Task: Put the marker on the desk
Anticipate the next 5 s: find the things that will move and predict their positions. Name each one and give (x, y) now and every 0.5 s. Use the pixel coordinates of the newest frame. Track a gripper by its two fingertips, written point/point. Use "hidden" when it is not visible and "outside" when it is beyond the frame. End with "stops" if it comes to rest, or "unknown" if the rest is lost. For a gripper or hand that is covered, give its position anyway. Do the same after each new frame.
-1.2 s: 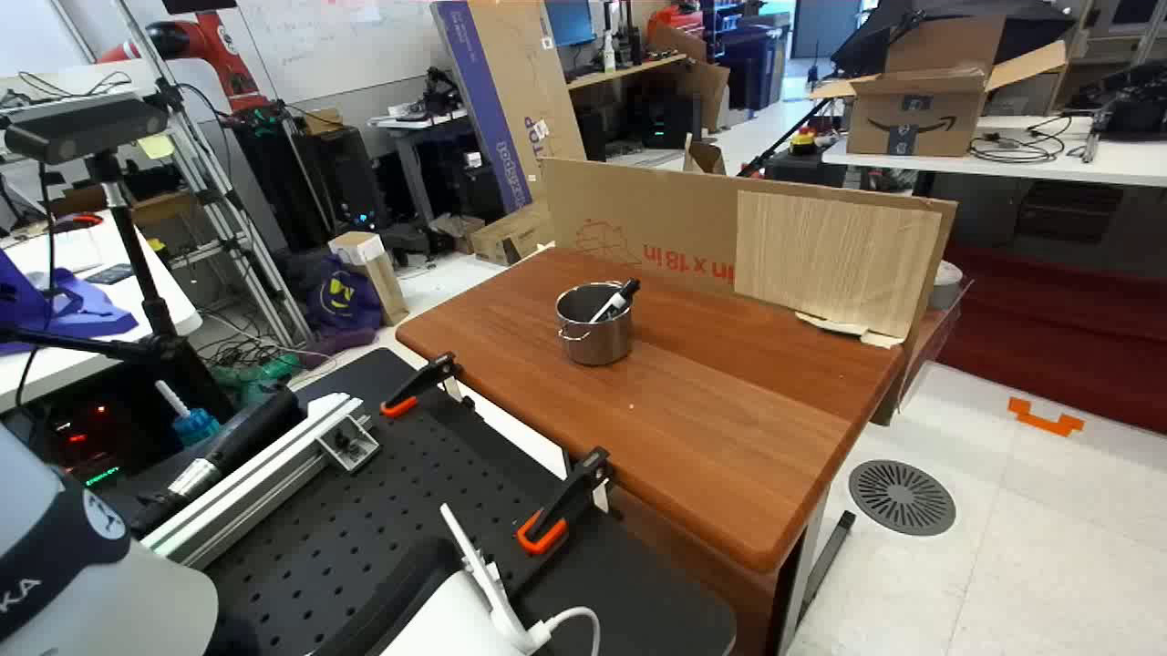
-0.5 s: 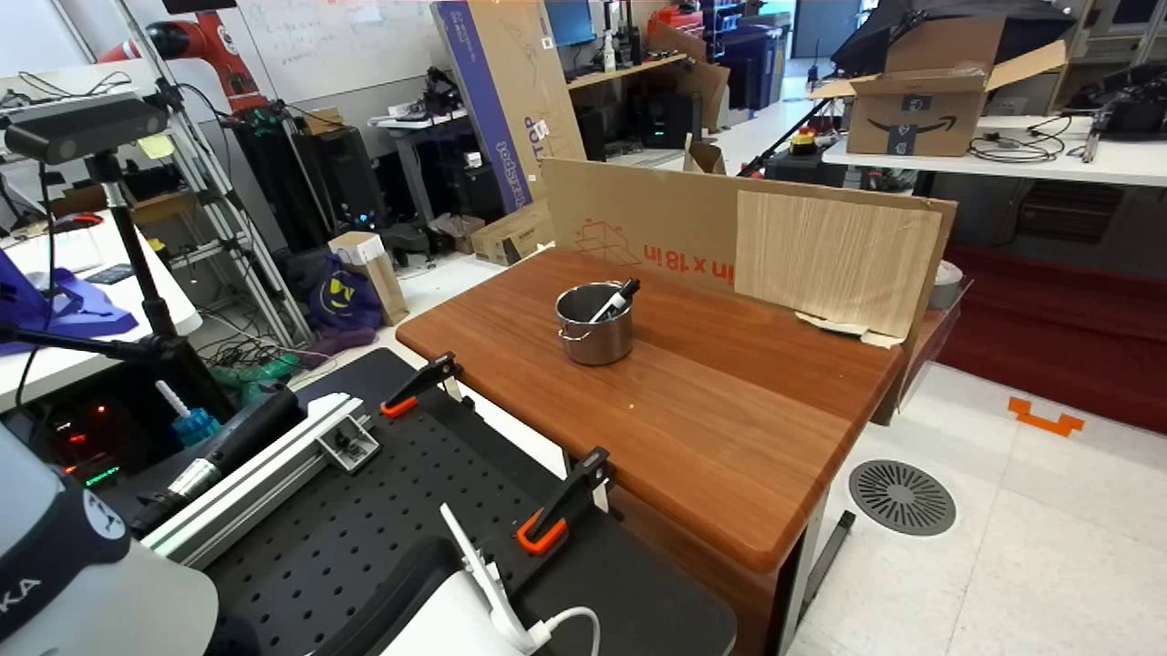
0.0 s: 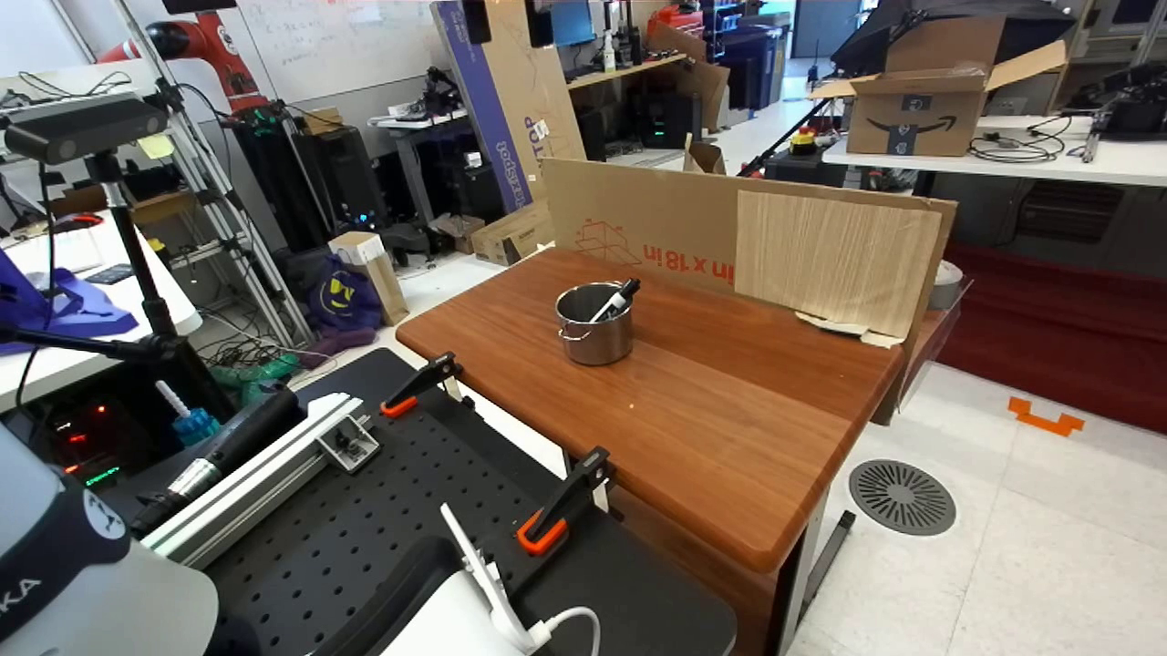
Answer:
black and white marker: (605, 312) (605, 312) (605, 312) (605, 312) (605, 312) (607, 302) (610, 290) (612, 278) (646, 245) (685, 229) (705, 299)
gripper: (542, 44)/(485, 43) (597, 127)/(547, 110) (632, 184)/(590, 156) (647, 254)/(611, 222) (647, 292)/(615, 259) (643, 296)/(621, 272) (636, 289)/(630, 283) (642, 268)/(636, 262) (673, 188)/(664, 183) (733, 190)/(722, 184) (746, 271)/(735, 264)

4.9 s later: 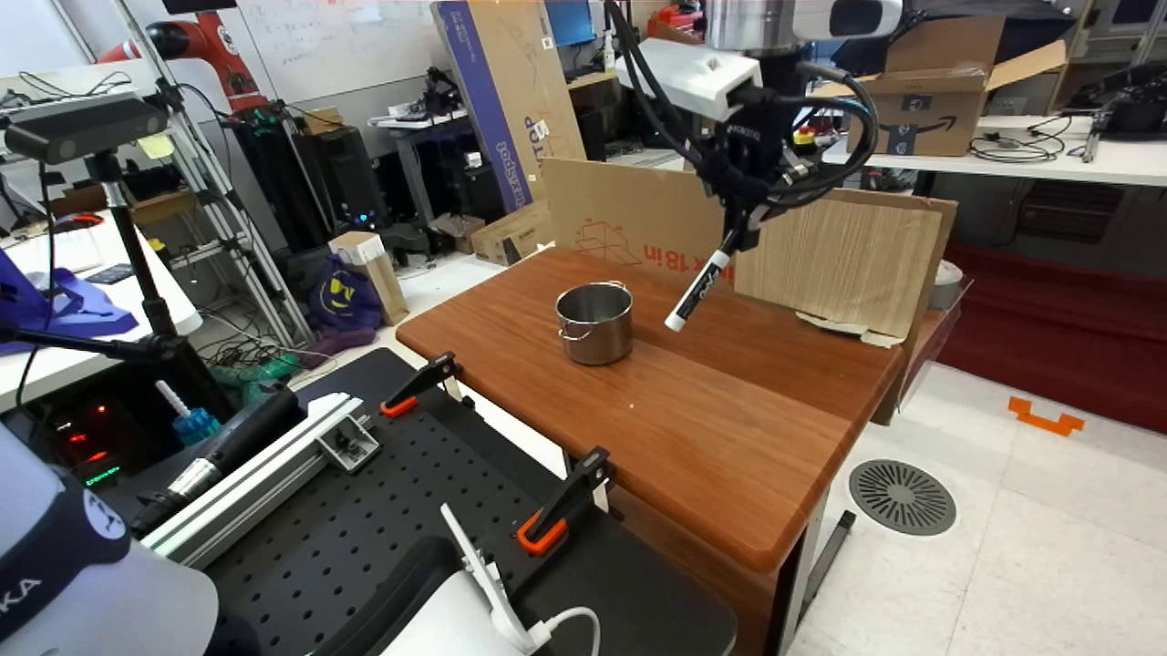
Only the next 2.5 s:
black and white marker: (704, 281) (704, 335) (708, 354) (719, 359) (725, 363) (731, 368)
gripper: (747, 247)/(735, 241) (742, 311)/(731, 304) (748, 347)/(737, 340) (763, 347)/(743, 335) (782, 345)/(732, 317) (790, 310)/(733, 281)

